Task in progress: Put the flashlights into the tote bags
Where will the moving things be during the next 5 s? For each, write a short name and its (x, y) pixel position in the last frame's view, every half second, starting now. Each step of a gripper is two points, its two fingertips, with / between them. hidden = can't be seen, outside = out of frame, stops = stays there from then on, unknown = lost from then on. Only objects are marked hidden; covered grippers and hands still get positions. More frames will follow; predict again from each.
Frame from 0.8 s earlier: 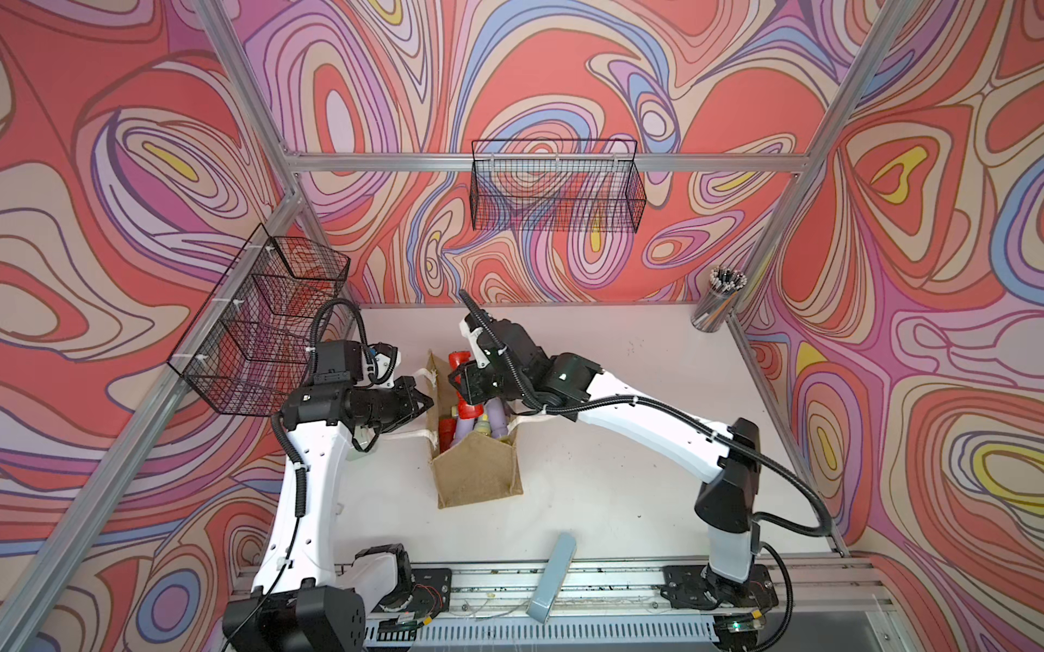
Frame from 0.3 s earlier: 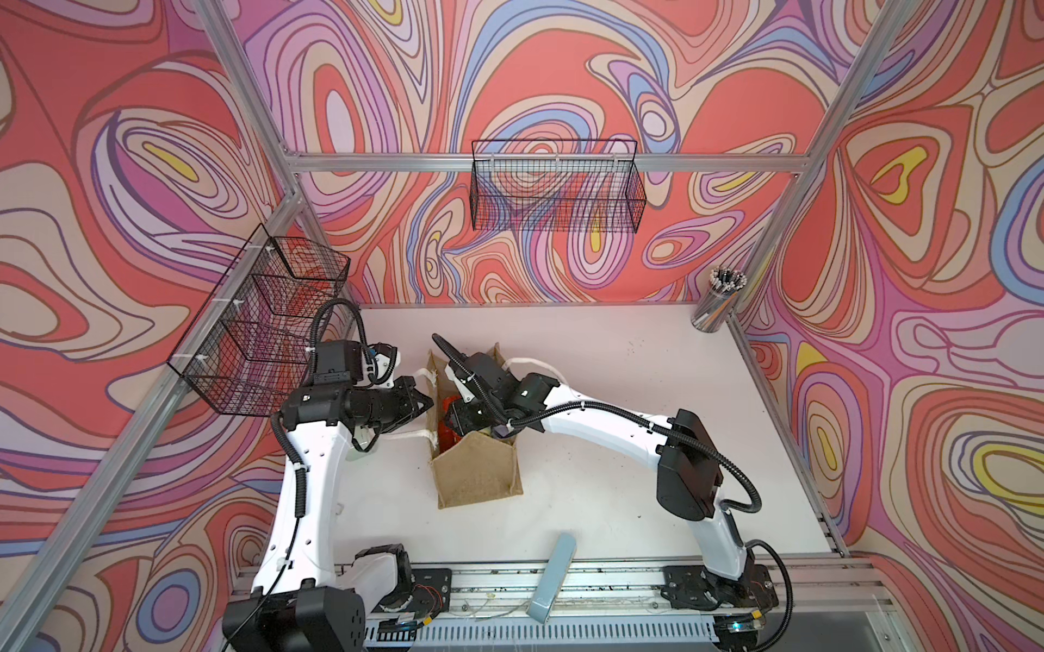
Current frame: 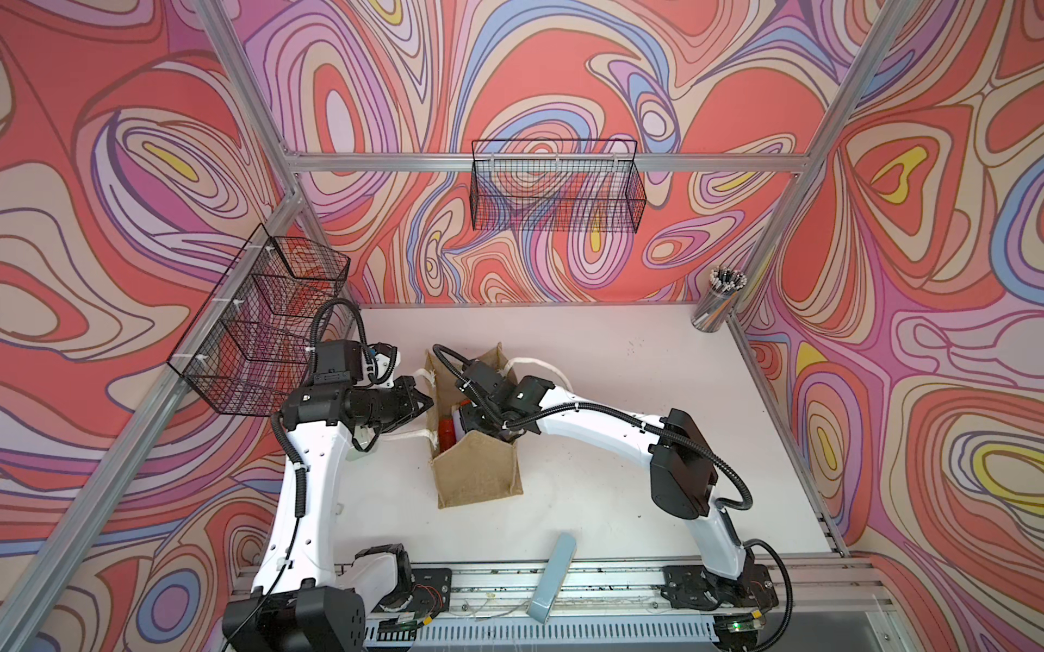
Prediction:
red flashlight: hidden hidden (478, 424) (483, 413) (527, 393) (557, 379) stops
brown burlap tote bag: (475, 432) (473, 432) (473, 432) (480, 427) (523, 404) (553, 388) stops
robot's left gripper: (432, 400)/(433, 400) (432, 400)/(433, 399) (433, 400)/(434, 399) (445, 396)/(446, 396) (503, 364)/(504, 364) (510, 352)/(520, 349) (430, 346)/(448, 341) (396, 396)/(438, 385) (379, 404)/(420, 396) (400, 398)/(439, 396) (400, 393)/(439, 391)
robot's right gripper: (464, 423)/(477, 419) (463, 415)/(487, 408) (497, 368)/(528, 361) (509, 392)/(509, 392) (570, 363)/(570, 363) (578, 351)/(589, 352) (612, 316)/(646, 320) (691, 381)/(716, 397) (686, 383)/(715, 395) (651, 382)/(684, 384) (654, 380)/(689, 381)

